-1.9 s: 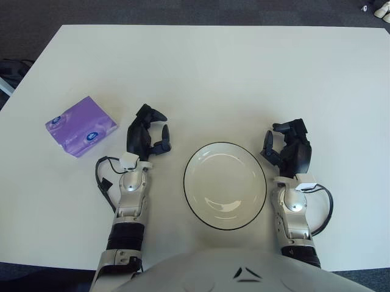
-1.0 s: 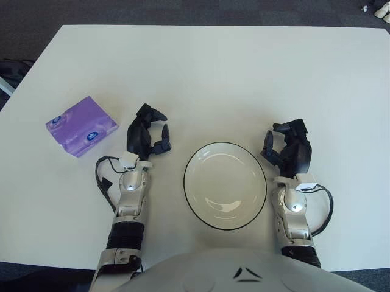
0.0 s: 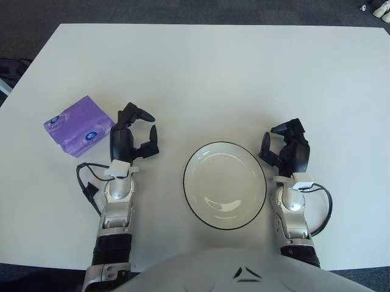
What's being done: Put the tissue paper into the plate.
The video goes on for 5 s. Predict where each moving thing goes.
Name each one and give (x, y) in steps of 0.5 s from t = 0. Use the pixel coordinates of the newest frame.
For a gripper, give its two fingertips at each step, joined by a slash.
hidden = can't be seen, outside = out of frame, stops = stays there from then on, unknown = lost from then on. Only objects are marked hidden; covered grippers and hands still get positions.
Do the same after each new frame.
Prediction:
left gripper: (154, 125)/(155, 120) (147, 122)/(147, 117) (117, 117)/(118, 111) (106, 113)/(108, 107) (99, 111)/(100, 105) (104, 118)/(92, 99) (120, 116)/(93, 66) (119, 117)/(93, 58) (117, 117)/(93, 51) (117, 122)/(97, 54) (117, 128)/(101, 64)

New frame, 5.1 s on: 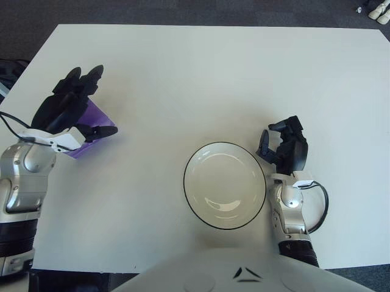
purple tissue pack: (81, 127) (81, 126) (82, 126) (82, 126) (82, 126) (81, 118) (79, 114) (80, 112) stops
left gripper: (117, 129)/(102, 66) (120, 132)/(105, 74) (123, 134)/(108, 83) (125, 136)/(110, 88) (125, 136)/(110, 88) (122, 128)/(108, 82) (122, 121)/(103, 76) (121, 116)/(107, 80) (119, 112)/(111, 86) (116, 109)/(111, 90) (115, 108)/(112, 92)

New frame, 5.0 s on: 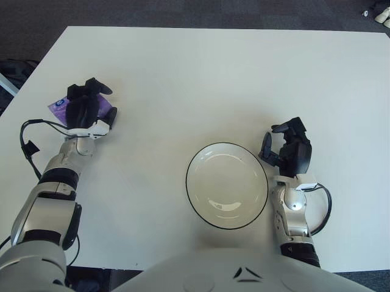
purple tissue pack: (81, 110) (80, 110) (84, 110) (94, 109) (101, 108) (111, 108) stops
left gripper: (115, 108)/(112, 92) (114, 106)/(115, 100) (117, 107)/(120, 102) (126, 108)/(128, 104) (133, 108)/(136, 104) (144, 110)/(147, 107) (147, 110)/(150, 106) (137, 100)/(140, 97) (125, 90)/(128, 87) (113, 89)/(118, 86) (113, 95)/(119, 77)

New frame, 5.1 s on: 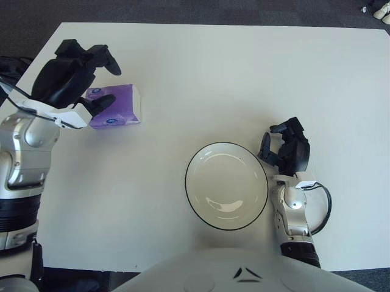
purple tissue pack: (112, 106) (112, 106) (112, 106) (112, 106) (112, 106) (112, 107) (112, 107) (113, 103) (114, 102) stops
left gripper: (114, 97)/(119, 74) (119, 104)/(127, 61) (118, 108)/(129, 55) (123, 113)/(135, 63) (128, 116)/(143, 69) (131, 125)/(147, 82) (134, 126)/(148, 86) (137, 120)/(147, 81) (139, 118)/(147, 83) (140, 115)/(146, 84) (140, 113)/(144, 91)

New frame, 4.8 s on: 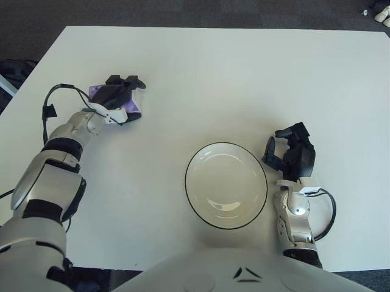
purple tissue pack: (115, 100) (113, 97) (110, 95) (108, 94) (106, 89) (105, 78) (112, 69) (127, 65) (135, 65) (141, 67) (173, 85)
left gripper: (141, 114)/(146, 87) (139, 111)/(142, 96) (136, 108)/(139, 96) (134, 106)/(138, 94) (133, 100)/(136, 87) (133, 85)/(134, 71) (133, 77)/(130, 61) (149, 76)/(147, 61) (156, 79)/(155, 65) (160, 84)/(160, 70) (186, 105)/(191, 92)

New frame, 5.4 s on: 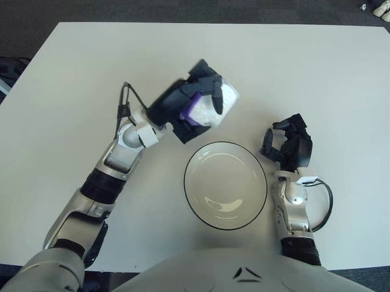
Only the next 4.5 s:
purple tissue pack: (204, 102) (226, 134) (235, 144) (233, 144) (229, 144) (220, 145) (218, 146) (222, 149) (225, 178) (225, 185)
left gripper: (210, 126)/(220, 113) (222, 157)/(240, 151) (227, 167)/(246, 166) (225, 168)/(244, 167) (221, 168)/(240, 168) (212, 170)/(231, 170) (206, 173)/(240, 164) (201, 176)/(258, 154) (193, 174)/(266, 143) (190, 174)/(266, 140)

